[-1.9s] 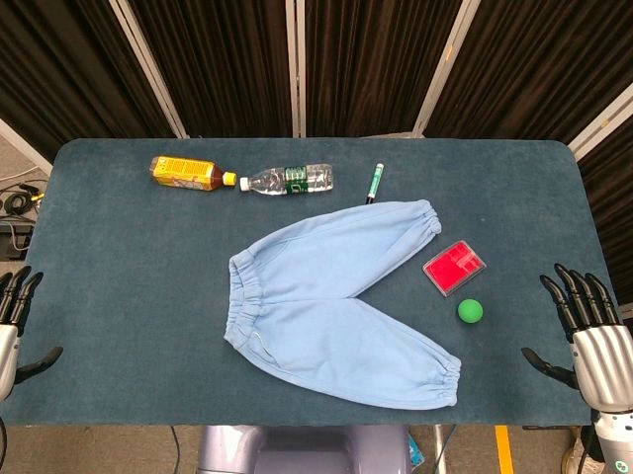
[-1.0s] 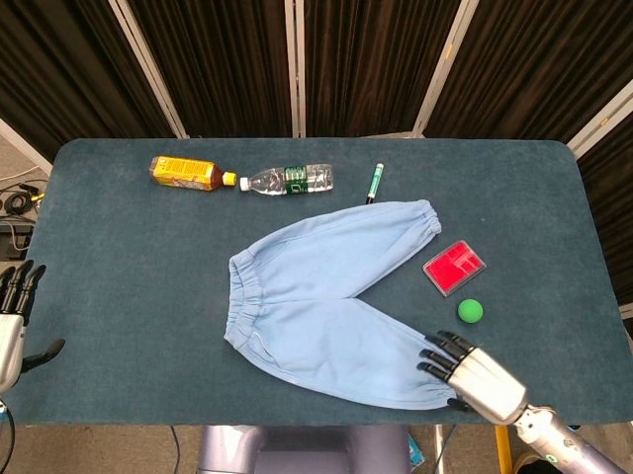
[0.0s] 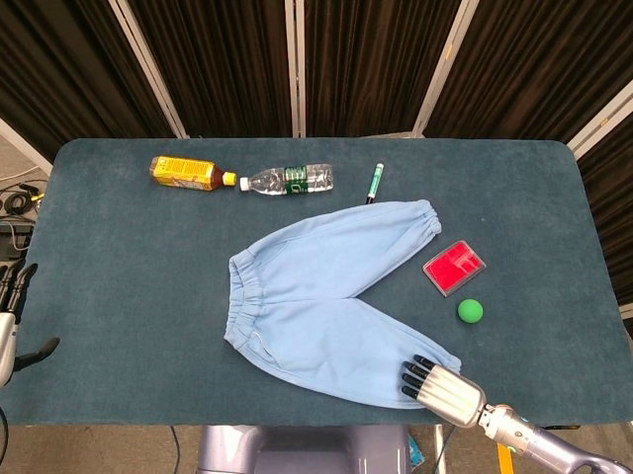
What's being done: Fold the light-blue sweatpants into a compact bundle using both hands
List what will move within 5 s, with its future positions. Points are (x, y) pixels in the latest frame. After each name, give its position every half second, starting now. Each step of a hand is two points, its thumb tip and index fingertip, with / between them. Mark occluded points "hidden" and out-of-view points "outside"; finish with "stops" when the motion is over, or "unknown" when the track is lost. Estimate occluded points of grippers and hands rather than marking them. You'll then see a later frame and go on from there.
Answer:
light-blue sweatpants: (336, 305) (336, 304) (335, 303) (335, 302) (336, 302) (336, 302) (321, 313) (307, 340) (301, 353) (298, 331) (294, 321)
left robot hand: (58, 339)/(37, 265) (75, 341)/(63, 267) (118, 344)/(124, 284) (194, 350)/(223, 316) (229, 346)/(258, 320) (239, 339)/(253, 331) (212, 361)/(224, 355) (195, 401)/(210, 393) (190, 414)/(205, 406) (187, 378)/(200, 361) (188, 350)/(195, 333)
right robot hand: (429, 409)/(403, 389) (423, 396)/(407, 384) (418, 386)/(409, 378) (417, 382)/(409, 376) (421, 379)/(413, 374) (423, 377)/(415, 373) (423, 387)/(415, 382) (423, 416)/(412, 412) (418, 423)/(407, 419) (400, 366)/(390, 361) (367, 321)/(357, 315)

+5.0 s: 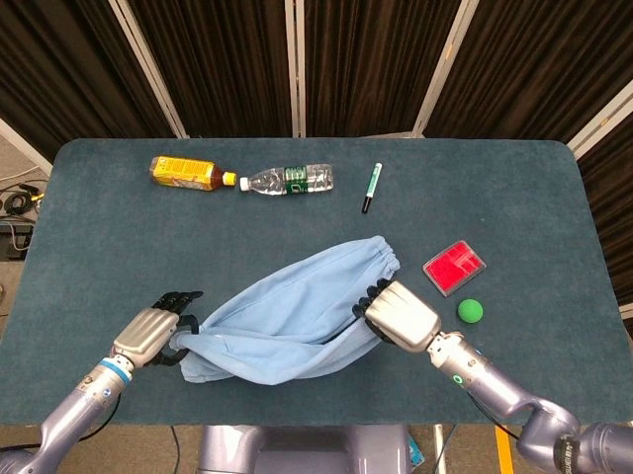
light-blue sweatpants: (294, 321) (292, 315) (289, 313) (287, 311) stops
left robot hand: (188, 350)/(195, 333) (185, 341)/(196, 302) (167, 317)/(178, 269) (144, 293)/(153, 243) (135, 288)/(144, 238) (129, 285)/(137, 236) (139, 290)/(153, 241) (168, 325)/(200, 277) (184, 360)/(228, 317) (181, 374)/(228, 333) (175, 377)/(221, 336)
right robot hand: (367, 321)/(357, 315) (356, 296)/(347, 290) (353, 277)/(344, 268) (353, 262)/(344, 251) (352, 252)/(343, 239) (352, 249)/(337, 211) (380, 255)/(361, 195) (454, 291)/(448, 220) (503, 330)/(514, 255) (512, 344)/(529, 268) (511, 345)/(529, 270)

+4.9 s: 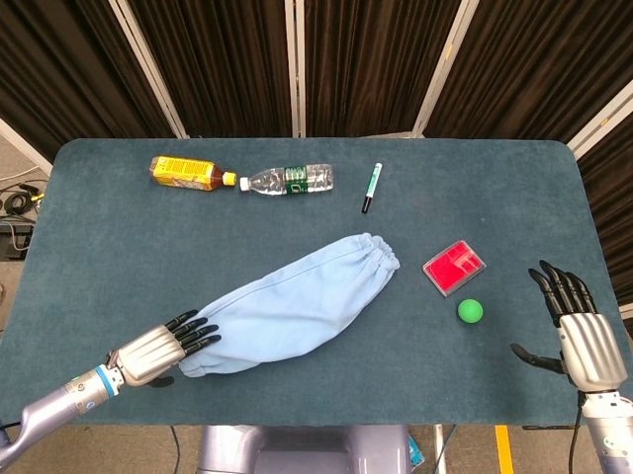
light-blue sweatpants: (285, 309) (286, 307) (285, 307) (288, 307) (289, 307) (290, 306) (291, 305) (291, 304) (289, 302) (281, 304) (240, 324)
left robot hand: (174, 379)/(221, 338) (181, 368)/(224, 327) (176, 366)/(221, 325) (191, 360)/(233, 322) (198, 359)/(241, 322) (200, 356)/(244, 320) (203, 352)/(246, 316) (207, 347)/(245, 319) (210, 343)/(239, 323) (205, 344)/(228, 327) (163, 366)/(187, 349)

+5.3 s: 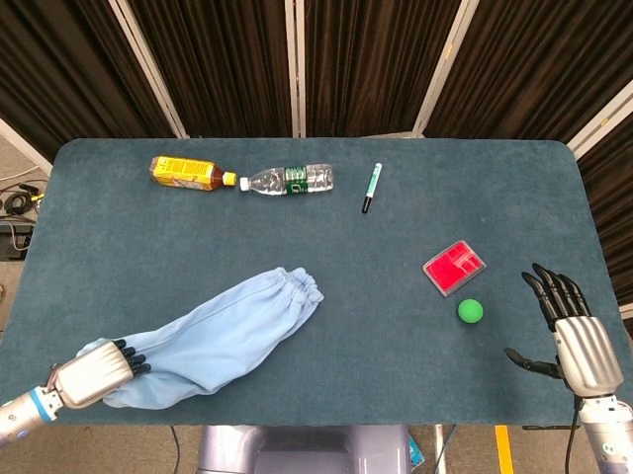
light-blue sweatpants: (203, 344) (223, 333) (251, 320) (260, 315) stops
left robot hand: (124, 386)/(149, 369) (156, 363)/(182, 346) (217, 316)/(241, 298) (247, 306)/(275, 284) (264, 305)/(306, 258) (259, 297)/(292, 254) (233, 295)/(262, 274) (256, 301)/(283, 283) (273, 306)/(299, 289) (242, 296)/(269, 252) (153, 303)/(154, 235)
right robot hand: (505, 350)/(522, 273) (507, 349)/(525, 272) (511, 344)/(531, 268) (514, 340)/(534, 265) (515, 341)/(535, 265) (515, 341)/(537, 266) (516, 341)/(538, 265) (520, 339)/(542, 263) (521, 339)/(544, 263) (519, 341)/(542, 265) (519, 344)/(541, 268)

